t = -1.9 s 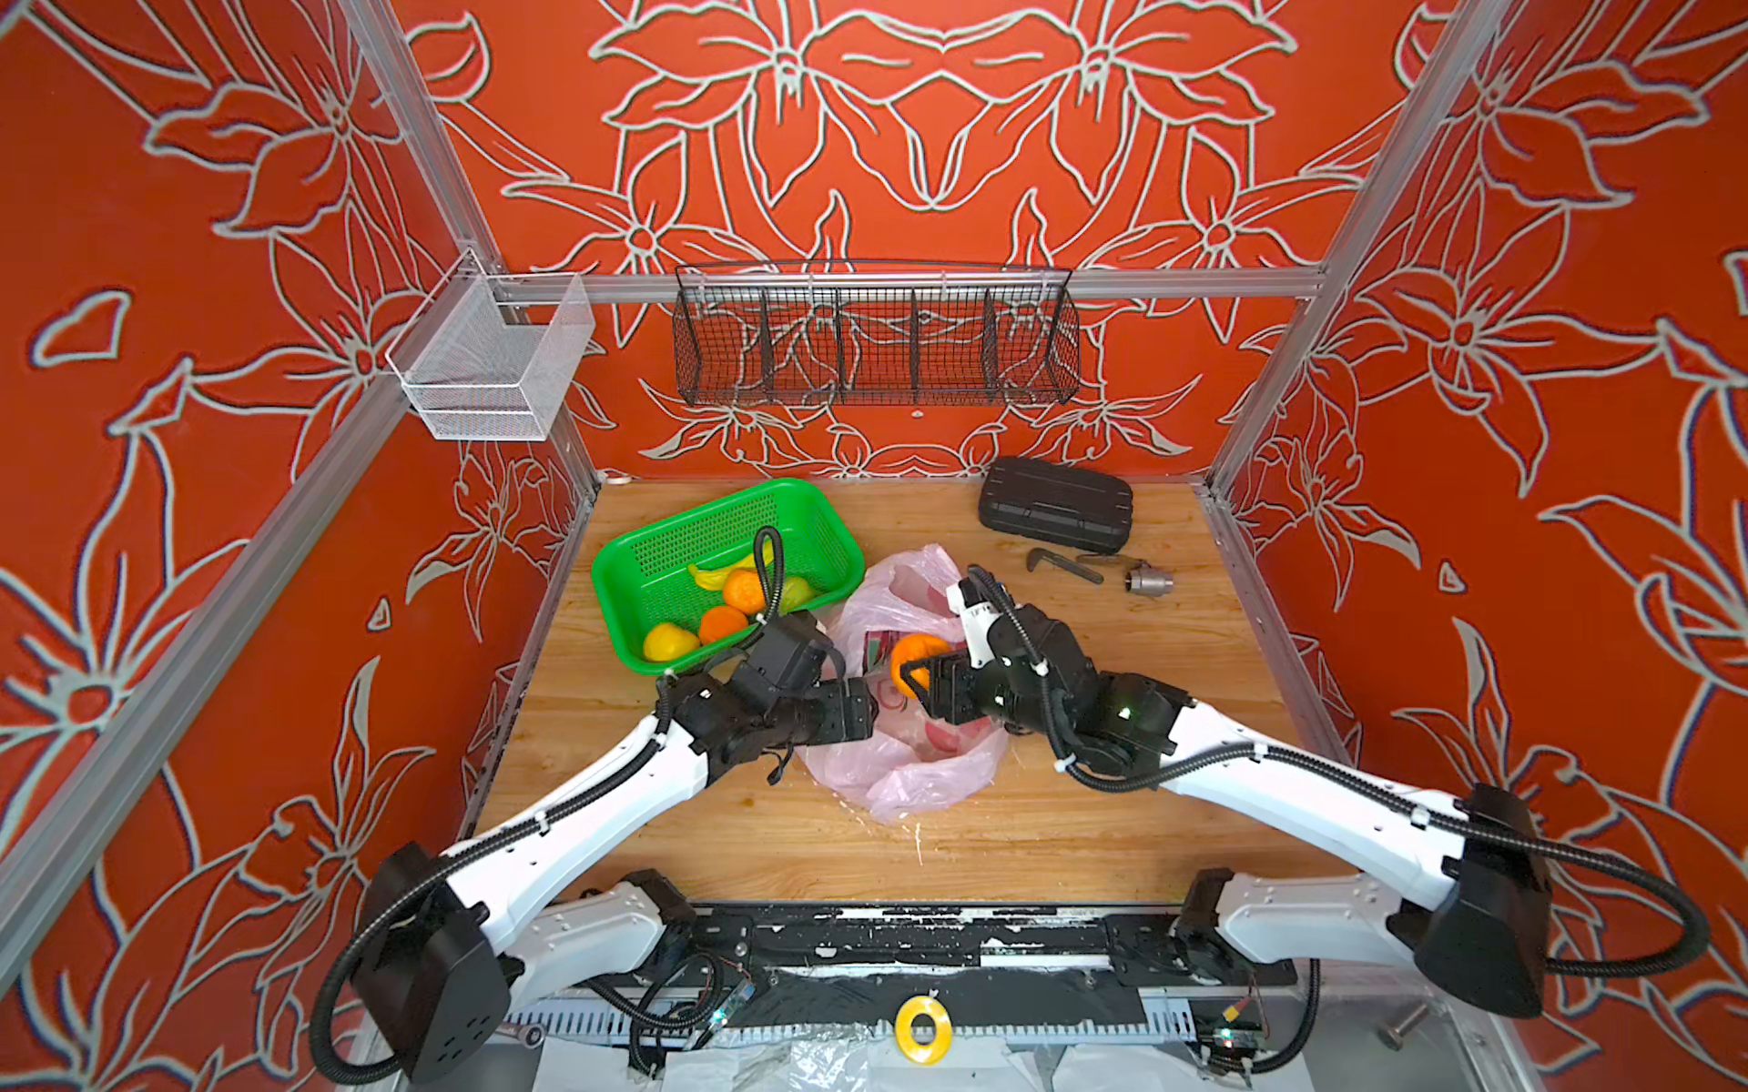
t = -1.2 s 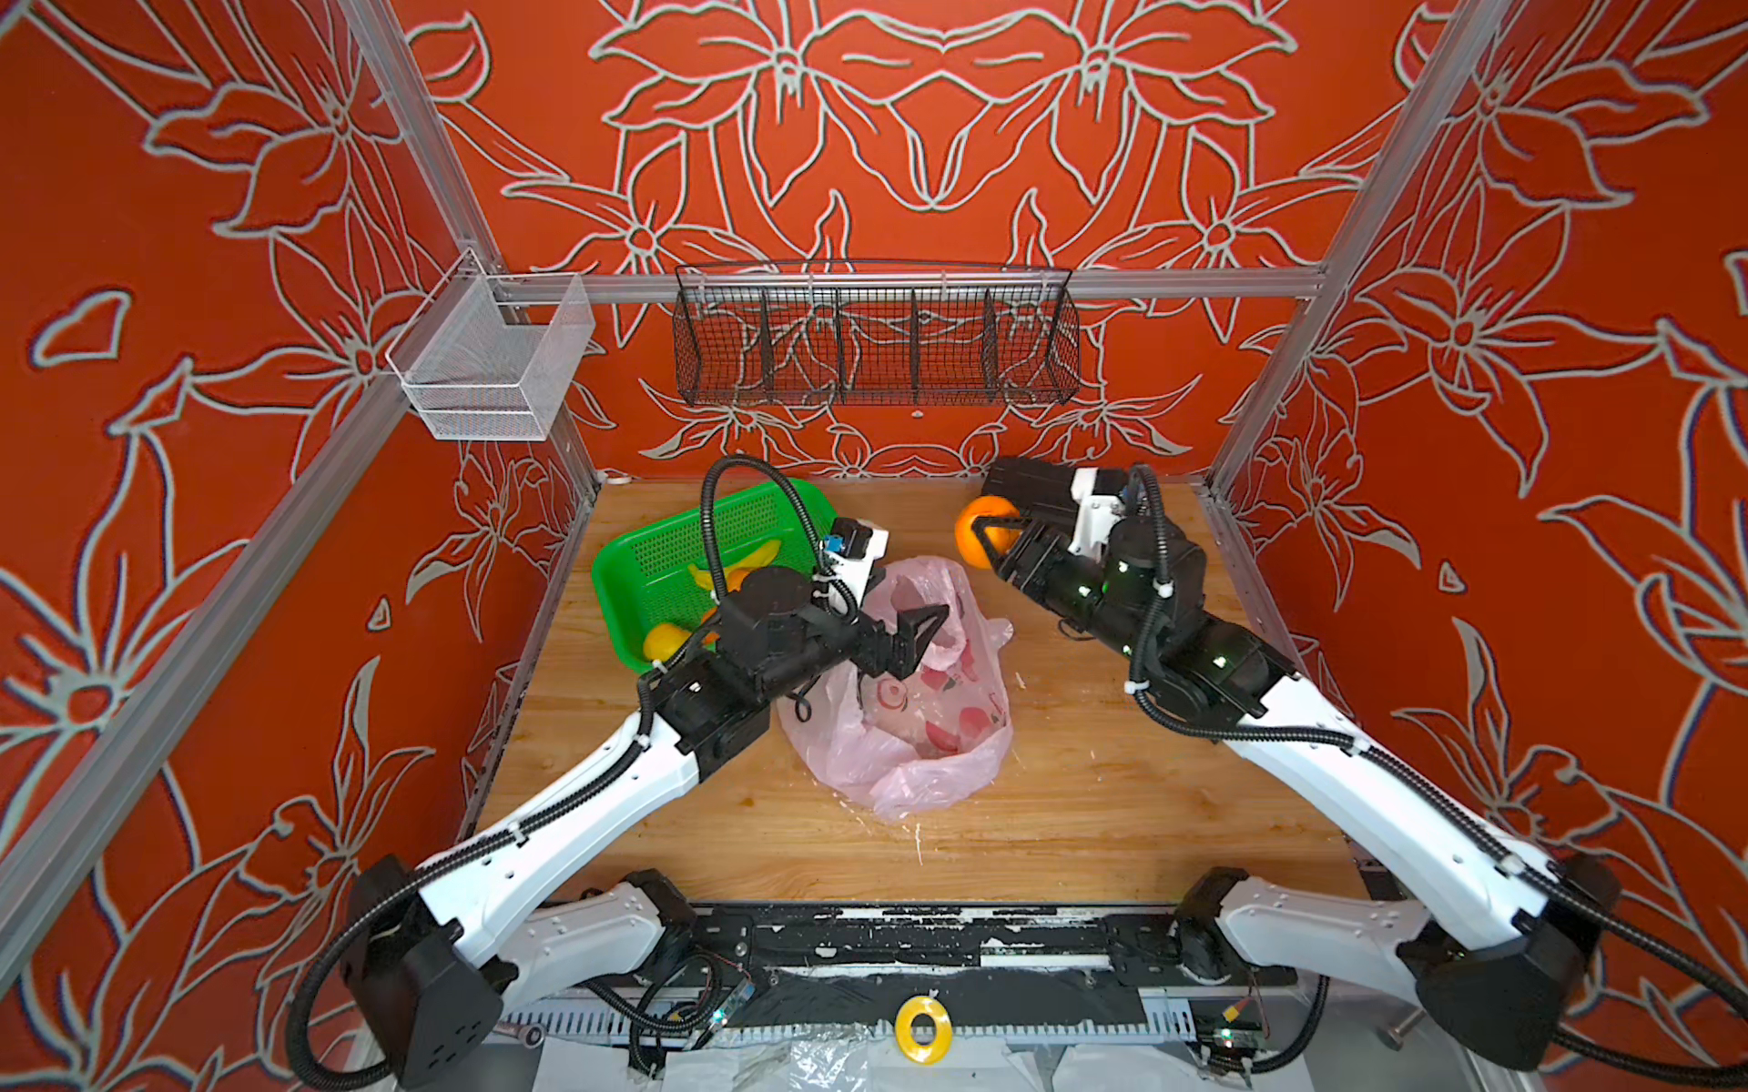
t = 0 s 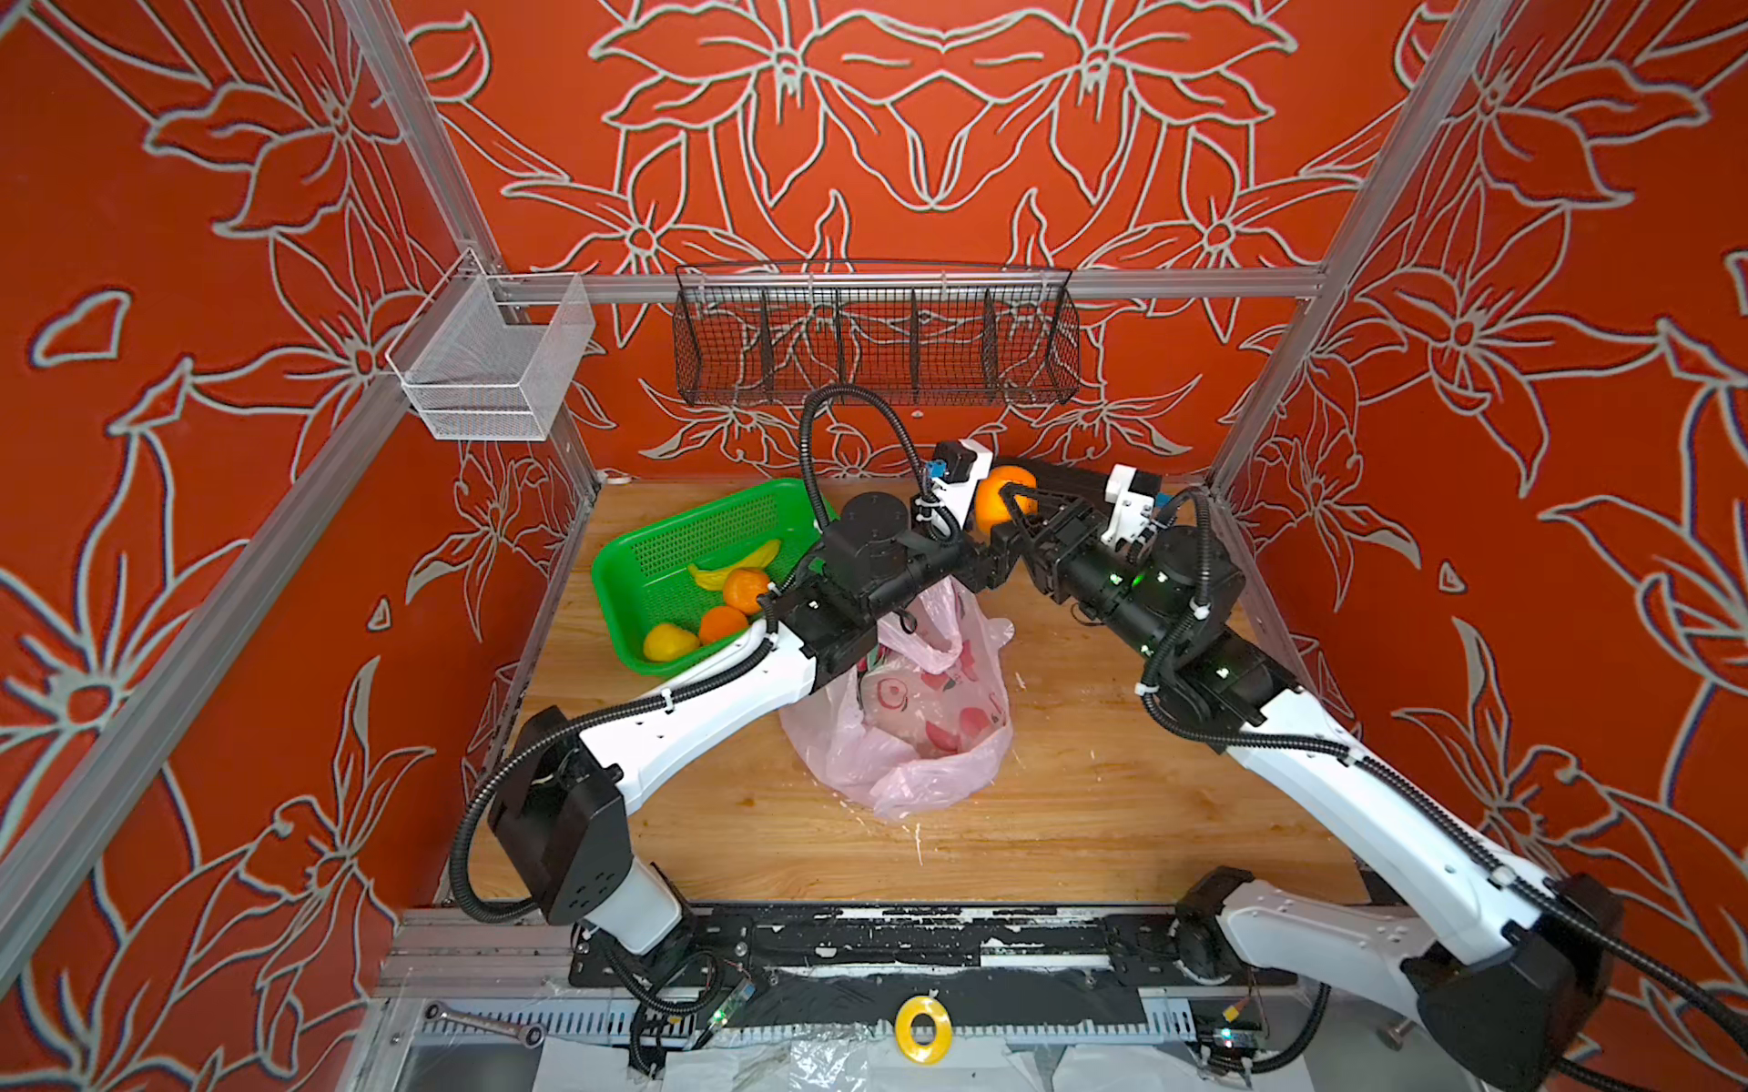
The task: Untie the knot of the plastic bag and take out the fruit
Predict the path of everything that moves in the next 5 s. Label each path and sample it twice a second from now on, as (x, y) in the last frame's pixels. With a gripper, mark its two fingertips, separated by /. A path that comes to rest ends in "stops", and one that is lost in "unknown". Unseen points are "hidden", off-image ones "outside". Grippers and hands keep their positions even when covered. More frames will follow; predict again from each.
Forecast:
orange: (1005, 502) (994, 497) (871, 445) (781, 477) (770, 535) (795, 521) (803, 538) (800, 551) stops
left gripper: (994, 505)/(1016, 554) (983, 491)/(1013, 527) (860, 453)/(904, 459) (774, 475)/(808, 485) (770, 511)/(784, 541) (797, 494)/(803, 521) (803, 505)/(792, 549) (803, 516)/(781, 560) (795, 483)/(778, 519) (879, 625)/(877, 658) (868, 687)/(863, 713)
right gripper: (1008, 489)/(1027, 538) (1027, 491)/(1041, 541) (1043, 511)/(1052, 551) (990, 561)/(1026, 620) (959, 592)/(1000, 644) (964, 592)/(1005, 647) (975, 592)/(1013, 650) (986, 595)/(1024, 655) (975, 603)/(1016, 658) (918, 658)/(961, 699) (897, 742)/(929, 767)

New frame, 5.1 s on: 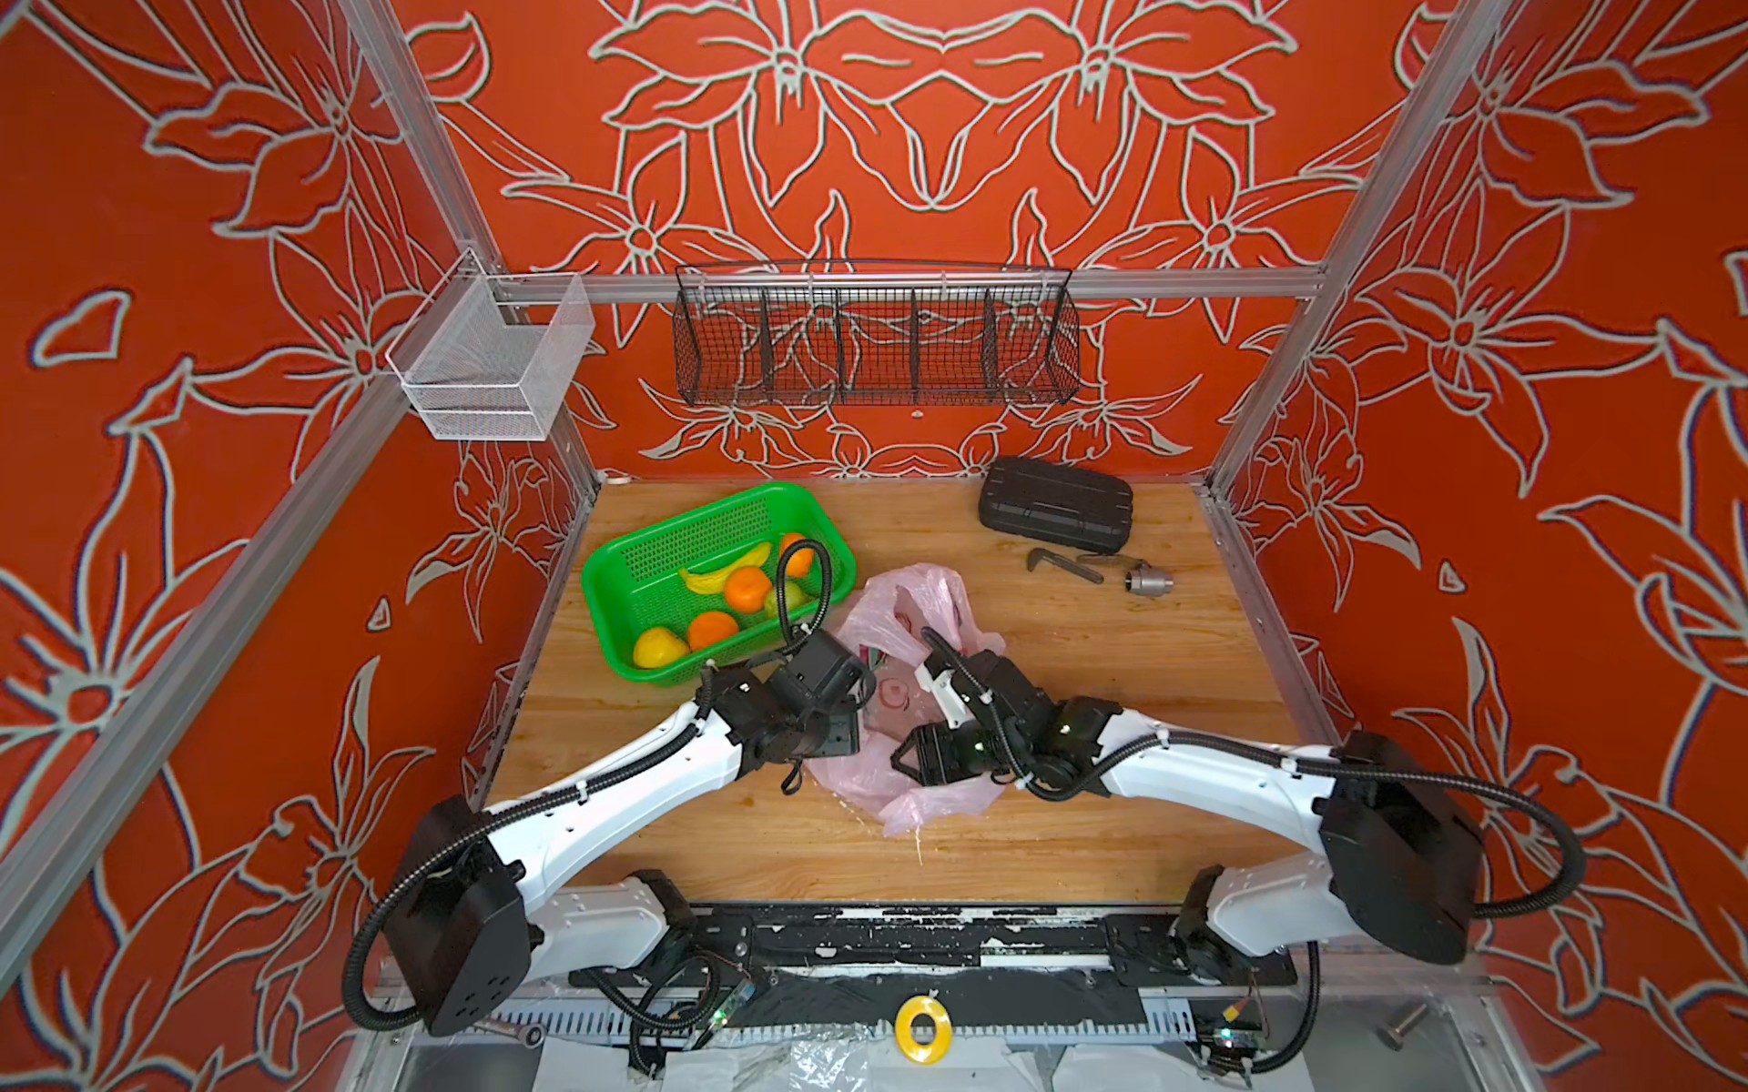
round green fruit: hidden hidden hidden (843, 709) (839, 707) (839, 701) (852, 701) (873, 706) (914, 666) (972, 598) (1025, 537)
left gripper: (866, 699)/(860, 723) (843, 732)/(838, 750) (818, 753)/(813, 769) (814, 751)/(811, 767) (814, 751)/(811, 767) (814, 750)/(811, 766) (818, 741)/(815, 757) (828, 722)/(825, 738) (828, 707)/(825, 723) (885, 637)/(862, 673) (952, 564)/(921, 615)
right gripper: (893, 759)/(923, 781) (900, 802)/(929, 820) (876, 758)/(907, 784) (836, 718)/(858, 750) (822, 688)/(822, 734) (829, 682)/(832, 729) (850, 691)/(860, 733) (866, 704)/(894, 743) (899, 672)/(936, 719) (960, 602)/(994, 650) (1018, 536)/(1047, 582)

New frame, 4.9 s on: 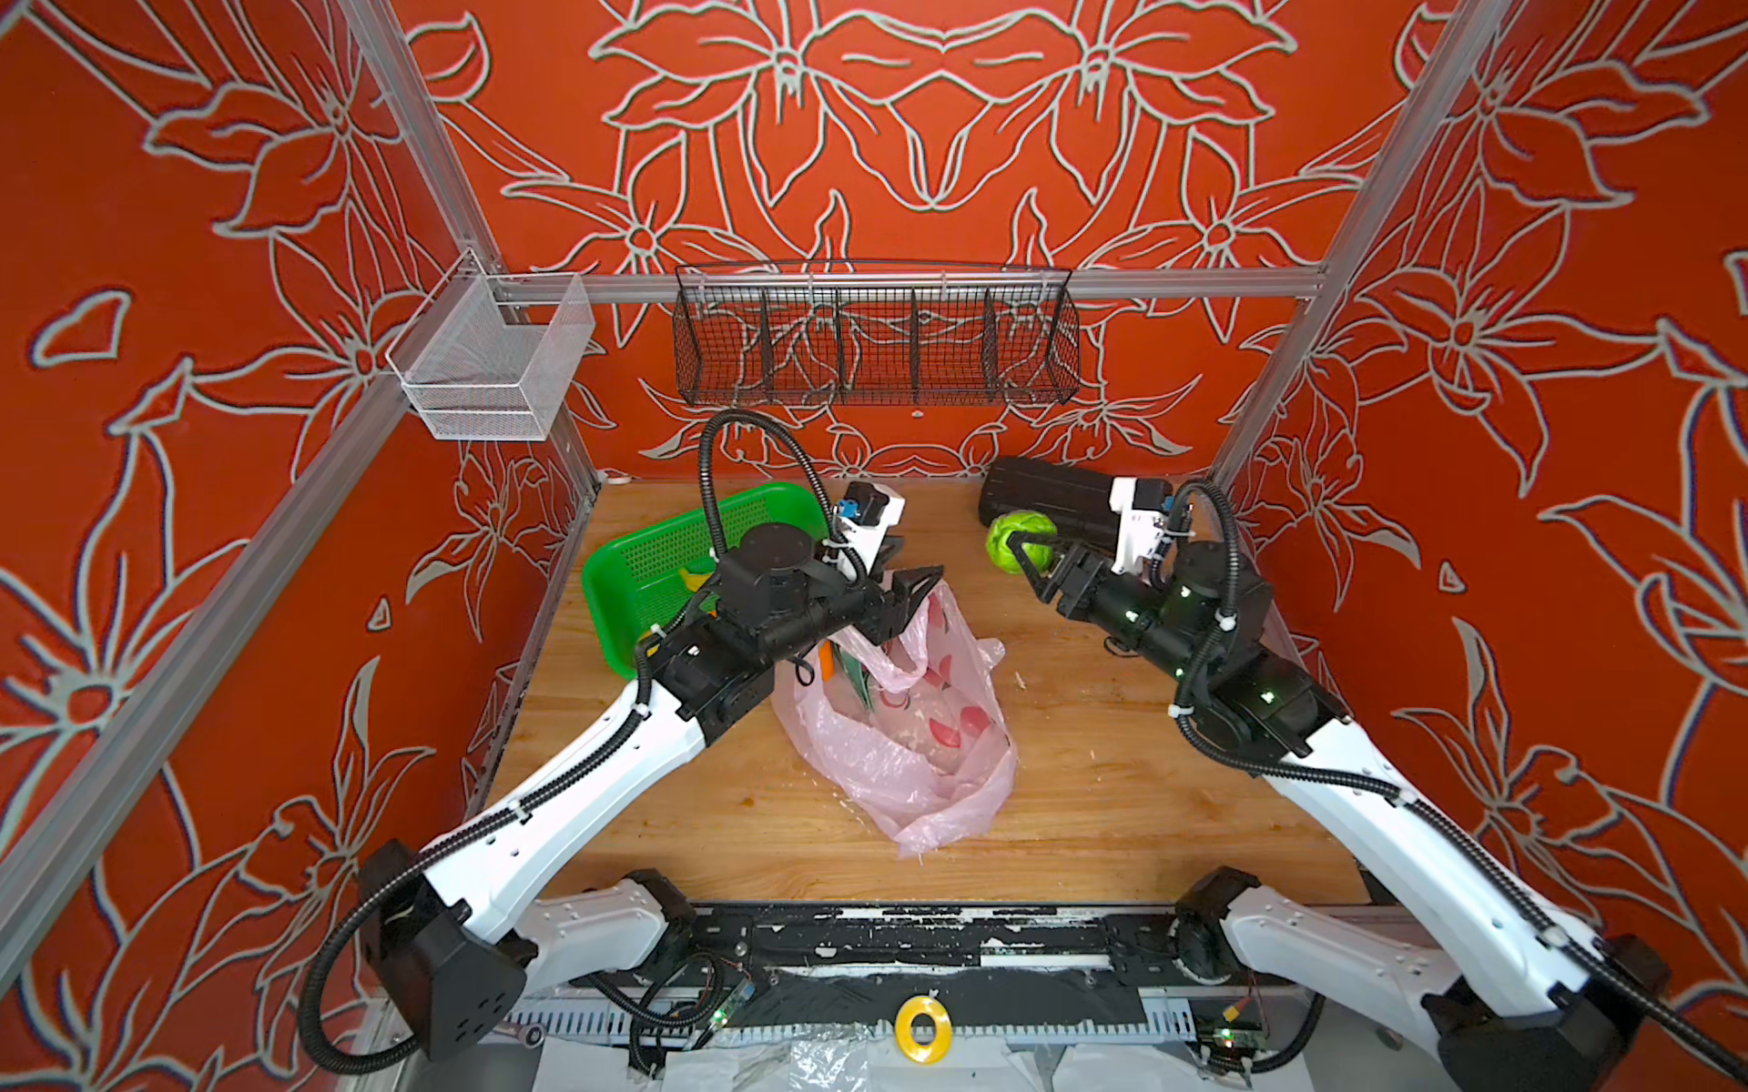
round green fruit: (1022, 541) (1037, 525) (1038, 521) (1011, 510) (915, 464) hidden hidden hidden hidden (664, 603) (664, 603)
left gripper: (942, 571)/(899, 625) (990, 536)/(1010, 575) (1021, 514)/(1048, 556) (1000, 501)/(1029, 537) (873, 467)/(908, 483) (737, 489)/(770, 503) (689, 542)/(721, 547) (673, 578)/(711, 583) (677, 572)/(717, 576) (682, 566)/(723, 569) (802, 515)/(794, 560)
right gripper: (1013, 541)/(1043, 587) (1038, 518)/(1064, 562) (1043, 511)/(1066, 557) (1044, 511)/(1065, 562) (1046, 524)/(1075, 574) (1034, 534)/(1070, 589) (1026, 543)/(1065, 597) stops

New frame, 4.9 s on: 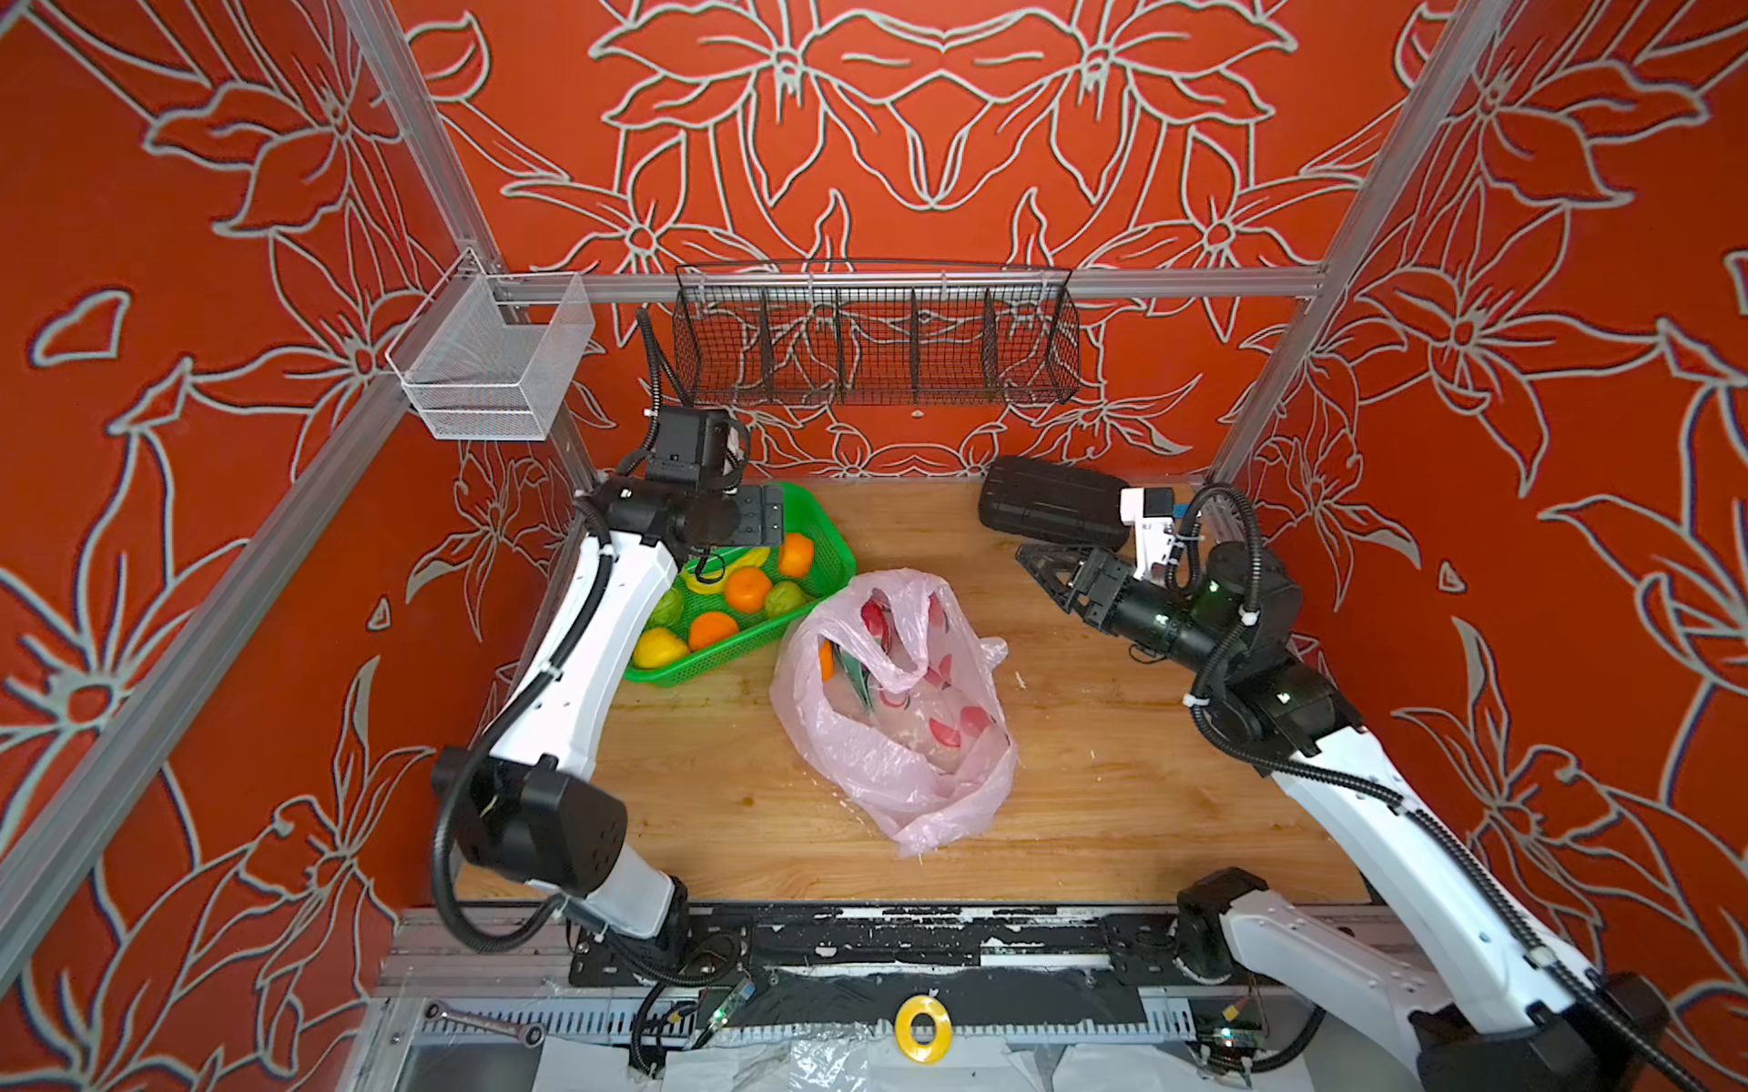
pink plastic bag: (896, 713) (896, 713) (896, 713) (898, 711) (897, 710) (883, 699) (886, 703) (888, 700) (899, 682) (929, 696) (953, 718)
red dragon fruit with green tips: (869, 644) (869, 644) hidden hidden (869, 644) (869, 640) (869, 632) (866, 624) (871, 622) (893, 640) (917, 658)
left gripper: (778, 494)/(778, 538) (899, 601)/(858, 650) (904, 707)/(863, 721) (904, 681)/(872, 699) (879, 626)/(862, 642) (835, 584)/(827, 602) (803, 583)/(798, 607) (791, 617)/(785, 642) (797, 632)/(789, 657) (828, 635)/(813, 662) (866, 639)/(845, 664)
right gripper: (1019, 551)/(1060, 603) (1013, 562)/(1052, 614) (1005, 584)/(1049, 633) (978, 615)/(1025, 662) (927, 673)/(978, 716) (885, 707)/(918, 741) (864, 679)/(881, 716) (839, 648)/(848, 686) (839, 634)/(849, 676) (867, 647)/(881, 691) (900, 663)/(916, 707)

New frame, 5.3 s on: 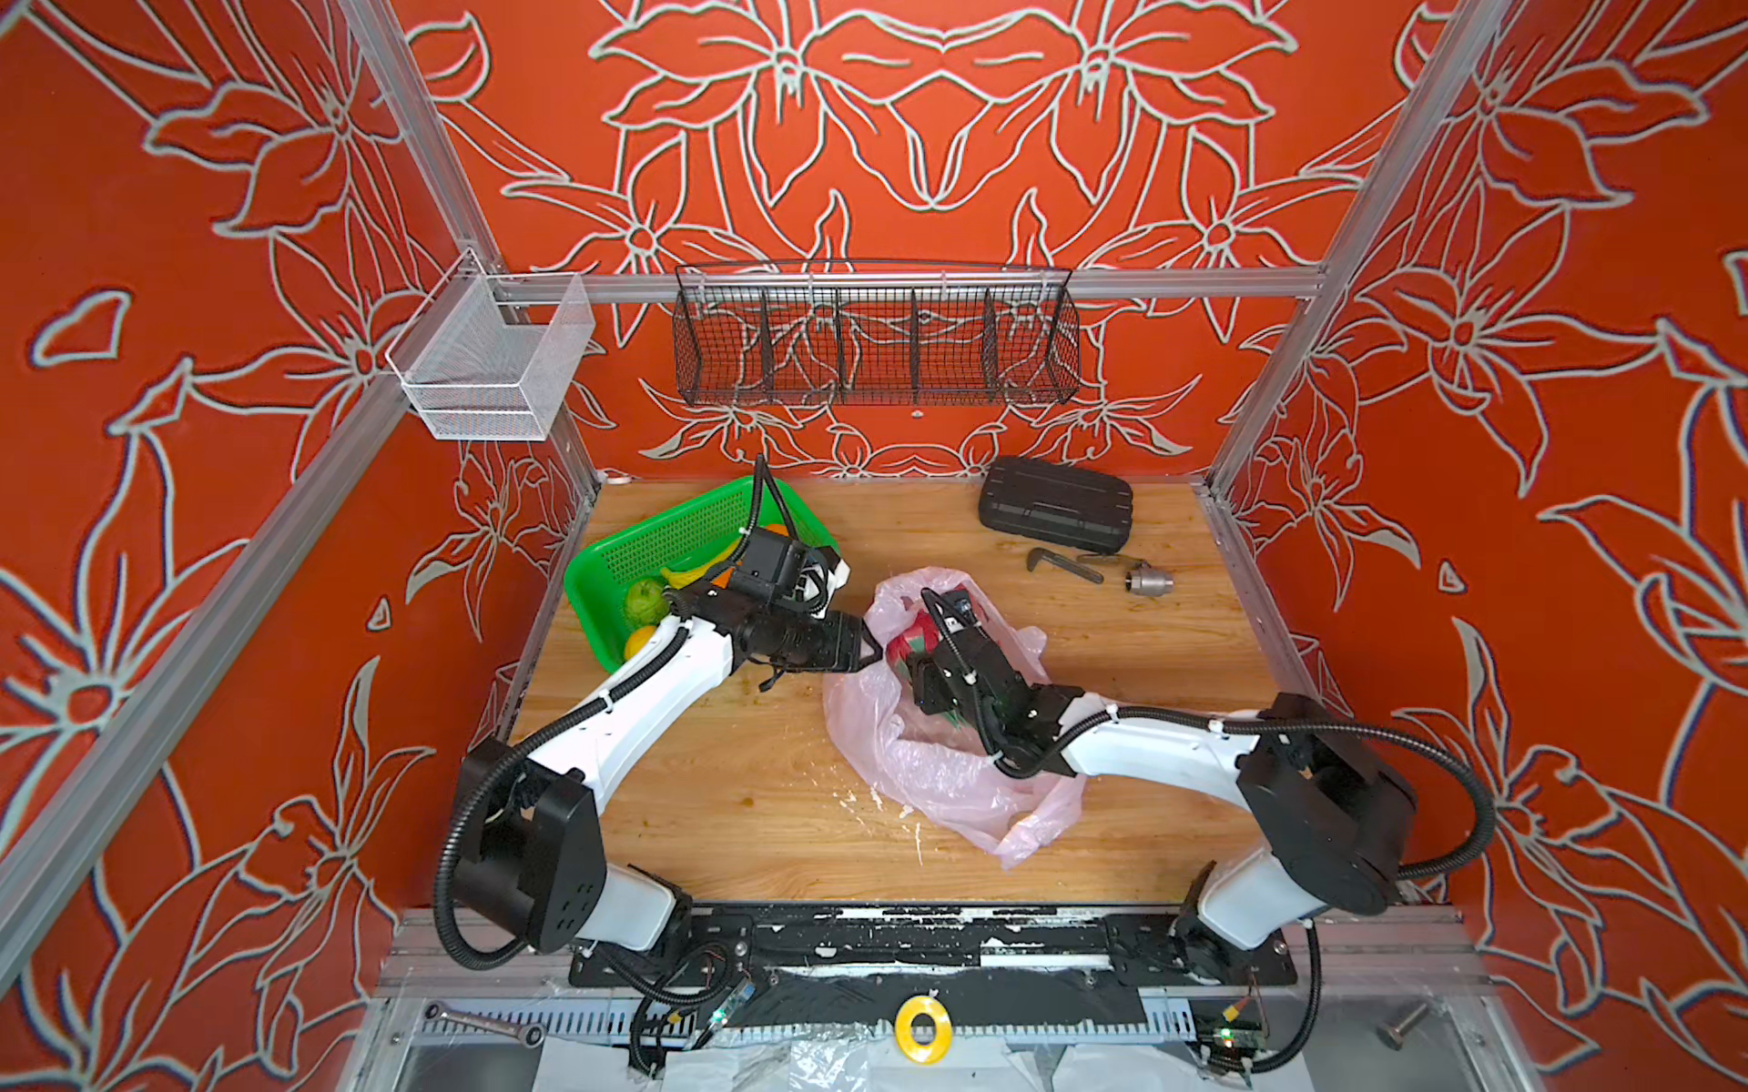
red dragon fruit with green tips: (923, 658) (939, 665) (953, 674) (964, 672) (975, 636) (975, 590) (983, 581) (981, 574) (965, 568) (884, 556) (761, 551)
left gripper: (882, 647)/(863, 666) (878, 637)/(862, 657) (879, 628)/(863, 650) (879, 603)/(860, 636) (904, 568)/(871, 603) (953, 527)/(912, 568) (978, 511)/(940, 557) (995, 520)/(957, 563) (993, 527)/(959, 566) (915, 524)/(892, 565) (784, 521)/(770, 565)
right gripper: (909, 663)/(926, 707) (932, 670)/(953, 715) (953, 674)/(980, 721) (970, 672)/(1000, 718) (986, 633)/(1019, 685) (983, 581)/(1016, 636) (986, 571)/(1019, 628) (986, 563)/(1019, 624) (1001, 558)/(1032, 628) stops

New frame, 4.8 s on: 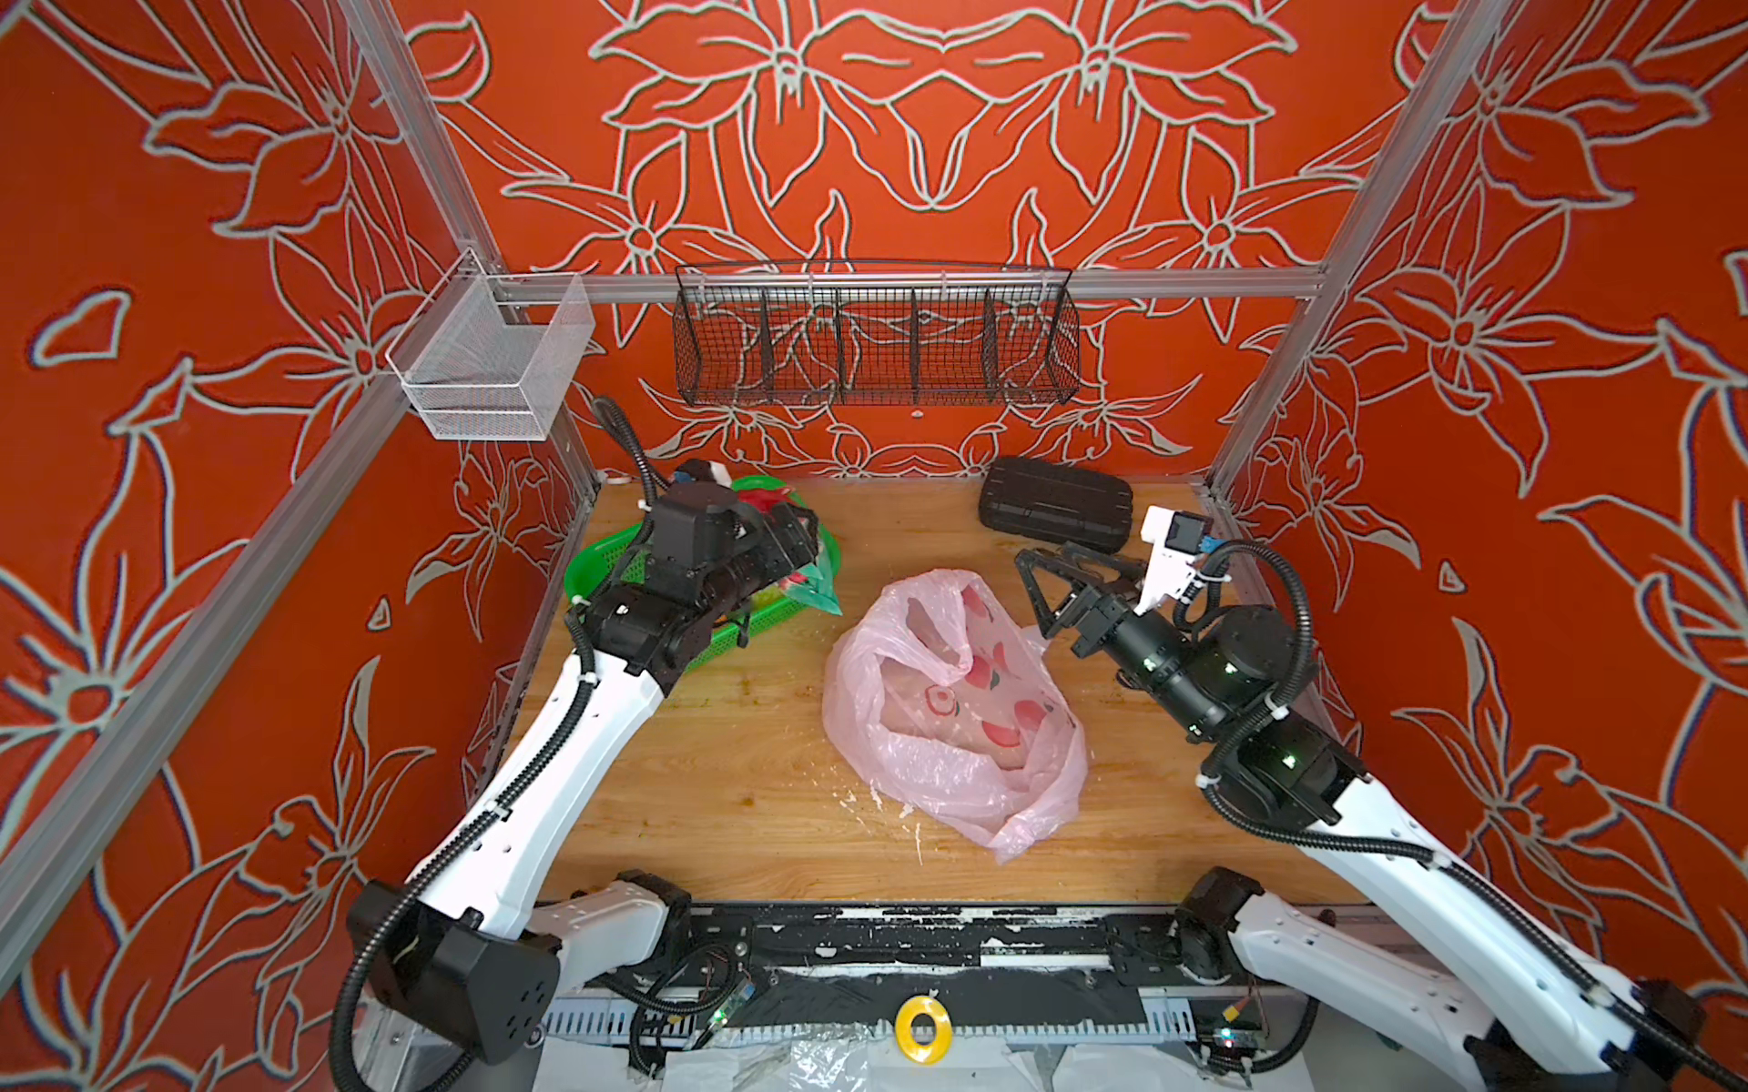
pink plastic bag: (953, 715) (953, 715) (953, 715) (953, 715) (953, 715) (953, 715) (953, 715) (953, 715) (950, 715) (940, 762) (931, 710)
red dragon fruit with green tips: (784, 543) (726, 562) stops
left gripper: (814, 516)/(800, 560) (740, 530)/(724, 573) (735, 516)/(716, 560) (734, 514)/(713, 558) (732, 511)/(711, 557) (737, 494)/(708, 553) (793, 496)/(767, 553) (884, 581)/(870, 621) (882, 661)/(877, 688) (855, 693)/(849, 718) (830, 631)/(822, 661)
right gripper: (1019, 557)/(1046, 633) (1008, 557)/(1038, 631) (1016, 562)/(1046, 639) (1021, 564)/(1050, 641) (1026, 565)/(1053, 644) (1017, 576)/(1046, 649) (988, 612)/(1022, 668) (955, 663)/(992, 707) (909, 732)/(945, 767) (901, 786)/(934, 816) (901, 726)/(923, 770)

